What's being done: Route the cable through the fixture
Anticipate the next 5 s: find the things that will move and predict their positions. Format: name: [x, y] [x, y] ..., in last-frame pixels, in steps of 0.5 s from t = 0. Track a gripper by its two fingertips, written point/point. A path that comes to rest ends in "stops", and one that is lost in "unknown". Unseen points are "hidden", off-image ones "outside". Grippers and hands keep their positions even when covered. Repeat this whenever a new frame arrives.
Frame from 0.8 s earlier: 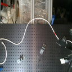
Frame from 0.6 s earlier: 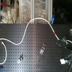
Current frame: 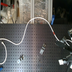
white cable with red marking: [30, 37] [30, 38] [30, 38] [31, 40] [31, 43] [31, 44] [31, 44] [31, 42] [30, 41] [30, 40] [30, 39]
robot's right gripper: [69, 50]/[69, 50] [68, 52]/[69, 52] [67, 56]/[68, 55] [67, 62]/[67, 62] [67, 68]/[67, 67] outside/[66, 71] [65, 66]/[65, 65] [63, 62]/[64, 61] [63, 60]/[63, 59] [64, 57]/[65, 56] [66, 52]/[67, 51]

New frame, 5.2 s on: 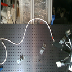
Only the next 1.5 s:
white cable with red marking: [30, 38] [30, 37] [30, 36] [30, 35]
robot's right gripper: [67, 50]/[67, 49] [68, 48]/[68, 47] [67, 44]/[68, 43] [66, 41]/[66, 40]

